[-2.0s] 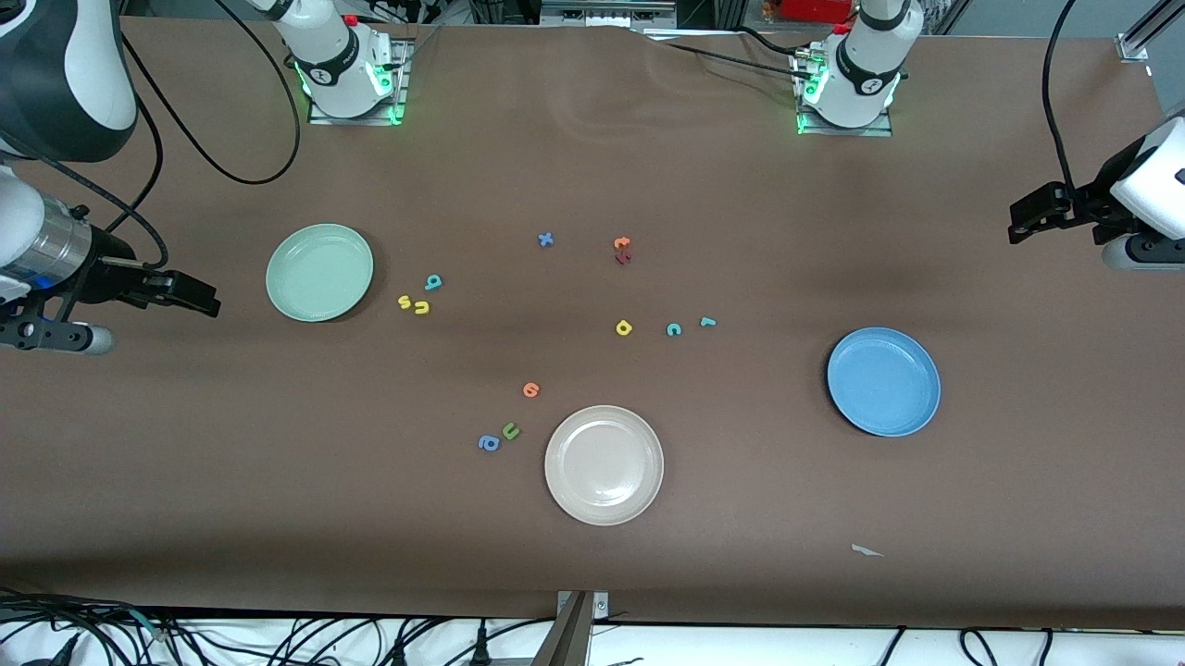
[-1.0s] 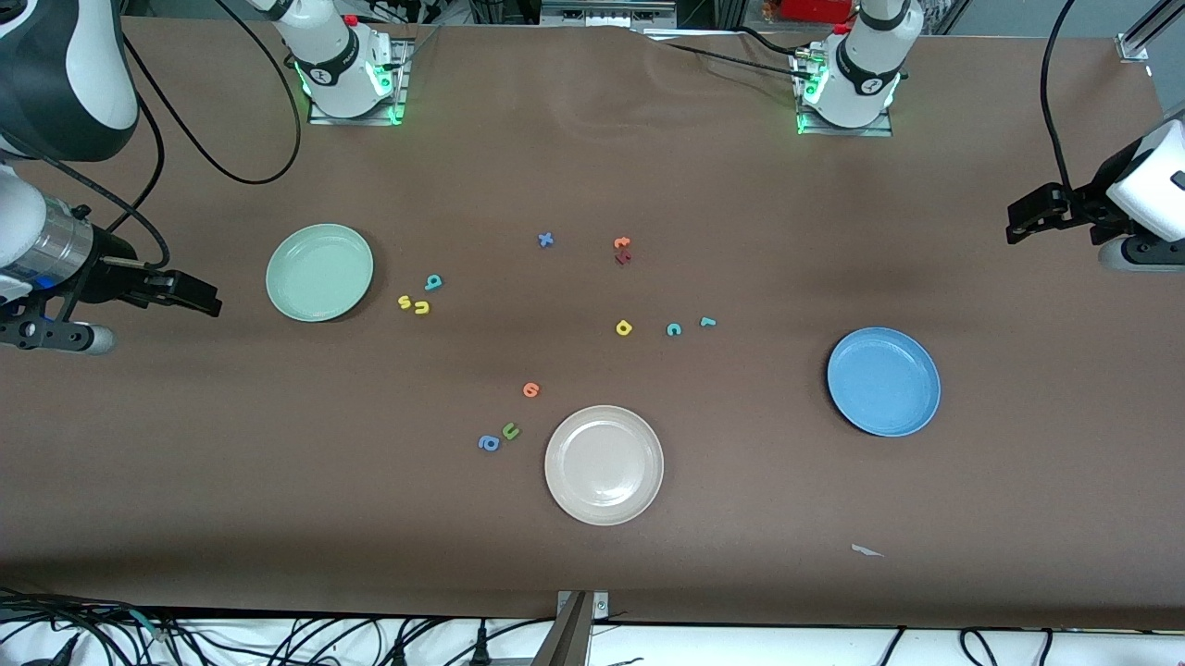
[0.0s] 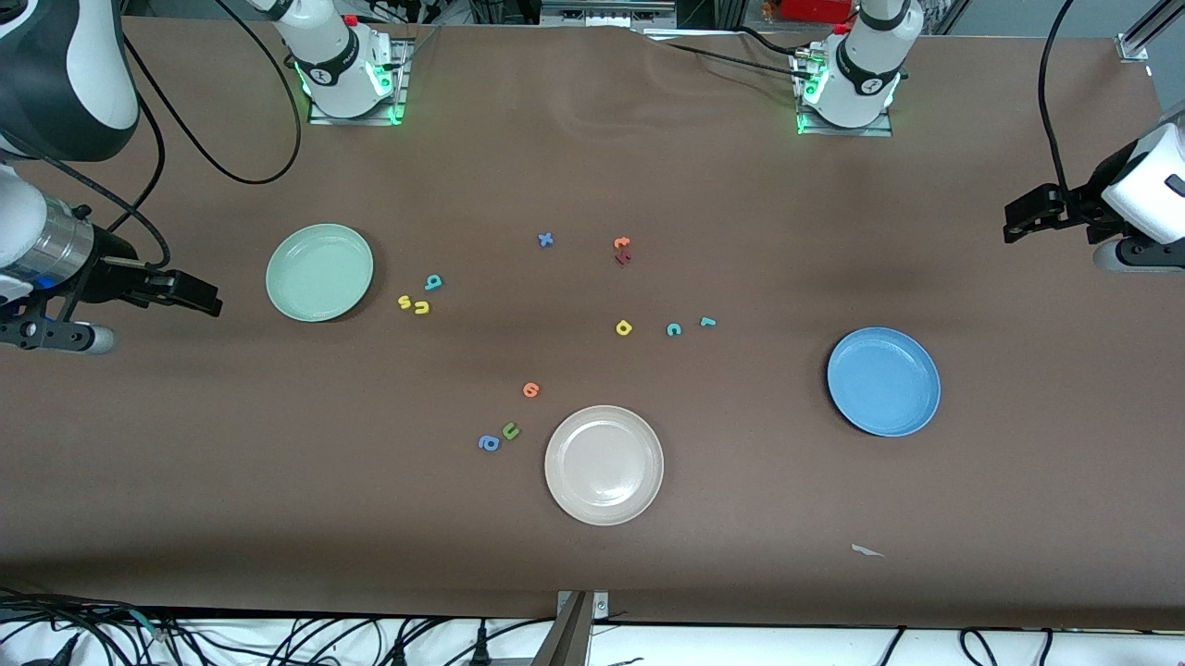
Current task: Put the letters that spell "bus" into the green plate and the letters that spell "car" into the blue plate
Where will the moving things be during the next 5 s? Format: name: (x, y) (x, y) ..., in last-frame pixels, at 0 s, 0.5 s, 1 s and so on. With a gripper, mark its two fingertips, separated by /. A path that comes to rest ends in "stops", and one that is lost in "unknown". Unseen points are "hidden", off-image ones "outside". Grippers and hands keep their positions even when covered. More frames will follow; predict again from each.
robot's left gripper: (1008, 235)/(1085, 236) (1007, 235)/(1084, 236) (1005, 234)/(1082, 235) (1005, 234)/(1082, 235) (1005, 234)/(1082, 235) (1005, 234)/(1082, 235) (1005, 233)/(1081, 234) (1003, 233)/(1079, 235) (984, 239)/(1058, 242) (828, 279)/(890, 282) (734, 301)/(787, 300)
robot's right gripper: (153, 302)/(217, 310) (153, 302)/(217, 310) (153, 302)/(217, 310) (153, 302)/(217, 310) (153, 302)/(217, 310) (157, 299)/(223, 305) (116, 271)/(185, 279) (246, 286)/(307, 301) (358, 299)/(408, 317) (384, 280)/(428, 296) (400, 274)/(440, 289)

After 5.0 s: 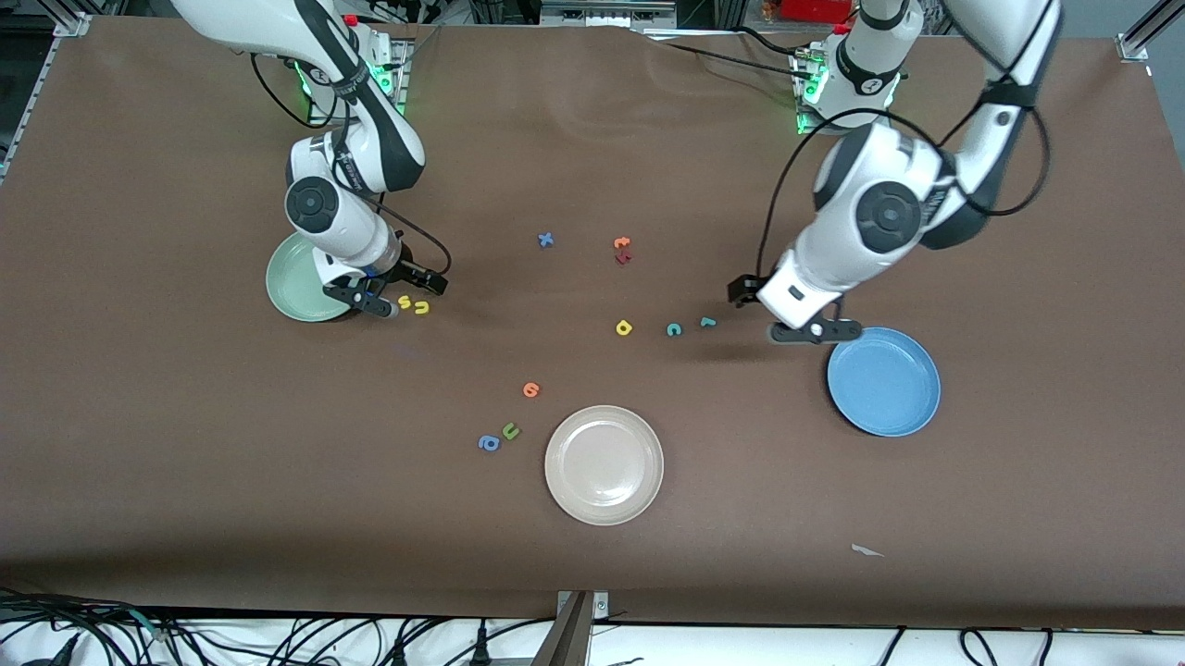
robot's left gripper: (736, 301)/(789, 300) (699, 304)/(747, 302) (683, 327)/(729, 324) (682, 326)/(727, 324) (685, 322)/(728, 321) (688, 322)/(719, 321) (690, 322)/(713, 321) (691, 322)/(710, 321) (692, 322)/(708, 321) (694, 322)/(709, 321) (760, 332)/(777, 333)
robot's right gripper: (399, 274)/(439, 289) (420, 275)/(455, 290) (423, 278)/(452, 290) (422, 280)/(449, 291) (424, 284)/(442, 291) (427, 286)/(438, 290) (428, 287)/(438, 291) (414, 271)/(424, 275) (391, 263)/(413, 272) (411, 268)/(450, 284) (420, 276)/(453, 290)

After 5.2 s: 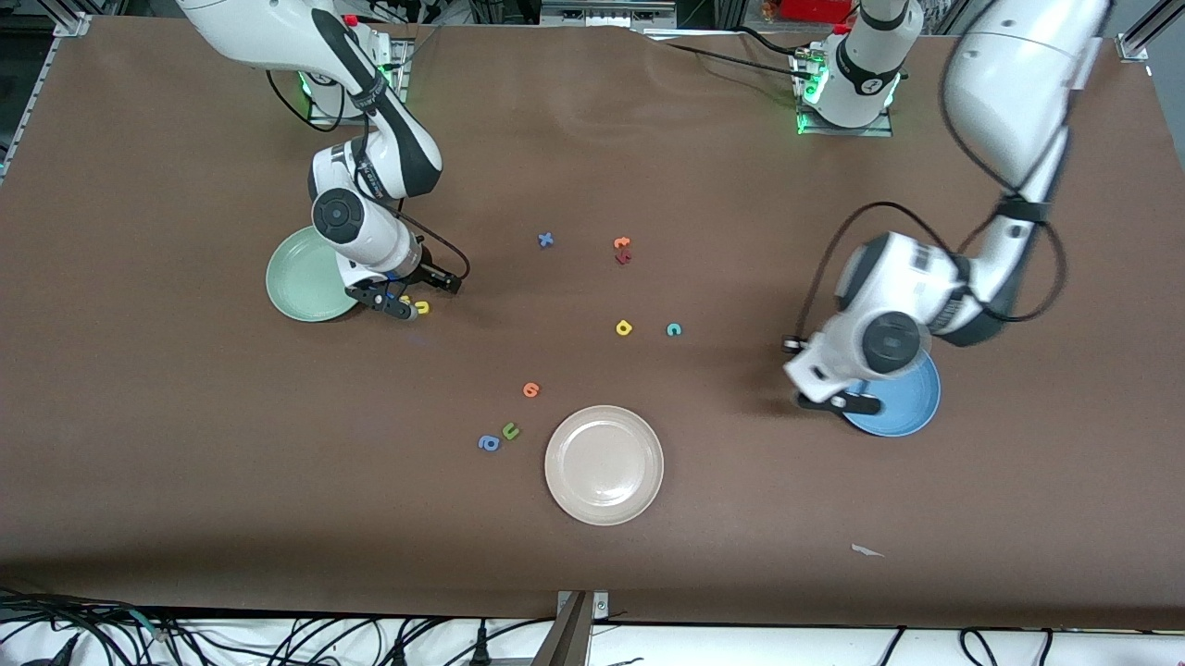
teal letter b: hidden (439, 281) (437, 280) (431, 270) hidden (272, 284) (304, 294) (315, 294) hidden hidden hidden
robot's left gripper: (810, 349)/(827, 351) (874, 364)/(893, 368) (808, 364)/(856, 368) (698, 353)/(746, 347) (660, 332)/(705, 322) (657, 326)/(693, 317) (659, 328)/(692, 320) (662, 330)/(688, 324) (663, 328)/(681, 323) (666, 328)/(679, 324) (685, 347)/(698, 343)
robot's right gripper: (423, 274)/(453, 287) (426, 269)/(454, 281) (435, 273)/(446, 277) (424, 258)/(436, 262) (307, 234)/(322, 238) (261, 286)/(276, 287) (293, 283)/(307, 285) (277, 281)/(317, 286) (314, 295)/(365, 301) (354, 304)/(403, 298) (368, 304)/(413, 294)

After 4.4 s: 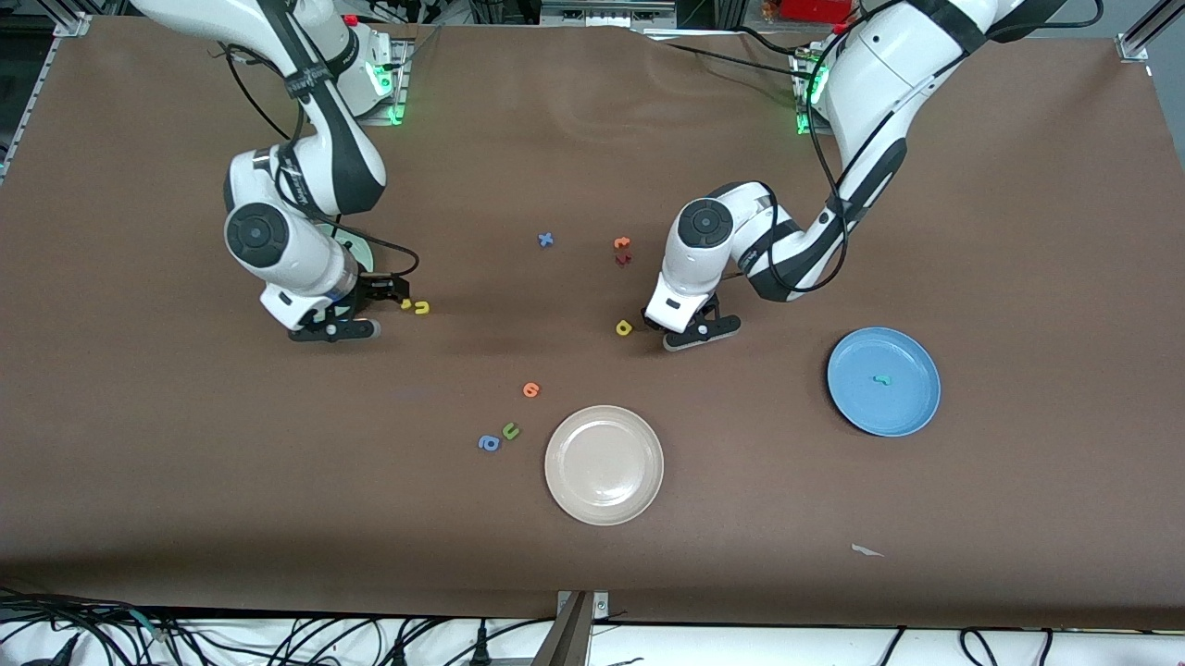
yellow letter s: (404, 302) (403, 302) (402, 303) (401, 303) (367, 291) (333, 278) (307, 267) (320, 265) (330, 266) hidden hidden
robot's left gripper: (666, 328)/(679, 324) (675, 340)/(688, 336) (747, 362)/(761, 359) (847, 375)/(863, 375) (860, 369)/(890, 375) (757, 365)/(806, 361) (648, 346)/(693, 329) (618, 336)/(659, 316) (609, 334)/(649, 315) (612, 331)/(637, 319) (615, 330)/(630, 323)
robot's right gripper: (349, 301)/(399, 298) (365, 305)/(412, 296) (374, 303)/(417, 294) (388, 304)/(408, 300) (392, 304)/(403, 302) (364, 289)/(376, 288) (294, 262)/(306, 262) (313, 259)/(324, 260) (295, 265)/(332, 267) (334, 279)/(382, 292) (380, 299)/(426, 313)

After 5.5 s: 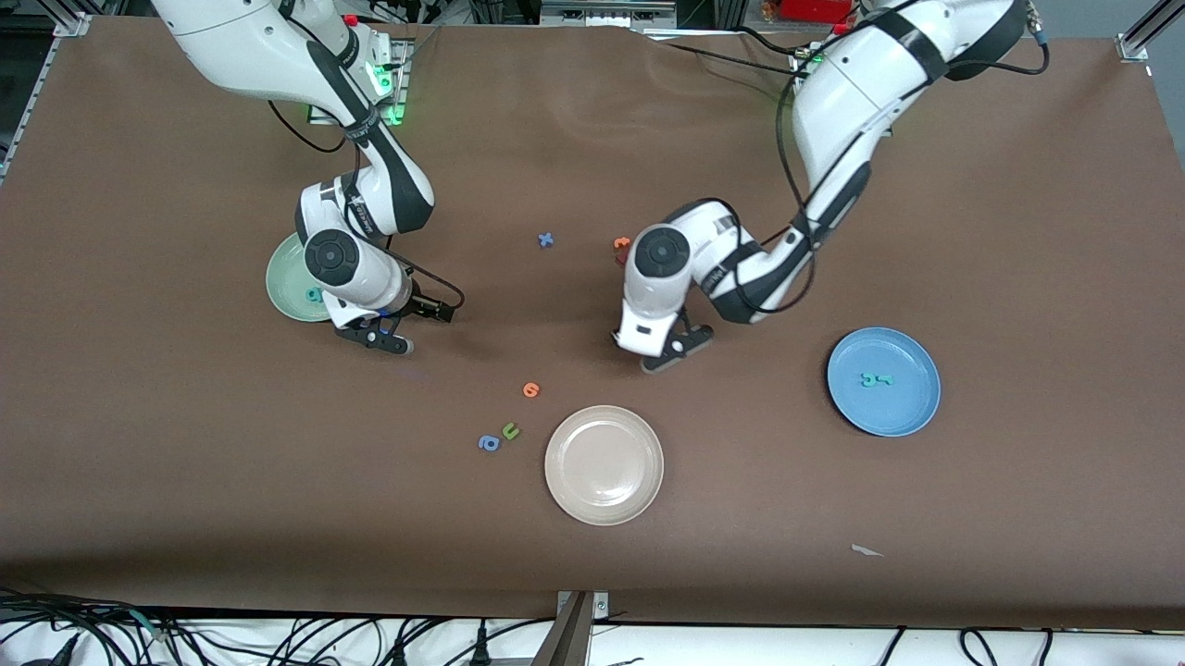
robot's left gripper: (635, 340)/(649, 333) (740, 368)/(755, 362) (841, 379)/(858, 376) (867, 376)/(902, 375) (889, 373)/(946, 371) (941, 352)/(999, 345) (994, 299)/(1060, 294) (1004, 271)/(1076, 269) stops
robot's right gripper: (401, 303)/(443, 315) (415, 308)/(437, 314) (420, 309)/(433, 313) (405, 290)/(419, 294) (352, 275)/(368, 279) (285, 270)/(301, 271) (291, 266)/(306, 267) (283, 265)/(298, 266) (255, 271)/(300, 274) (187, 267)/(245, 269) (128, 271)/(195, 274)

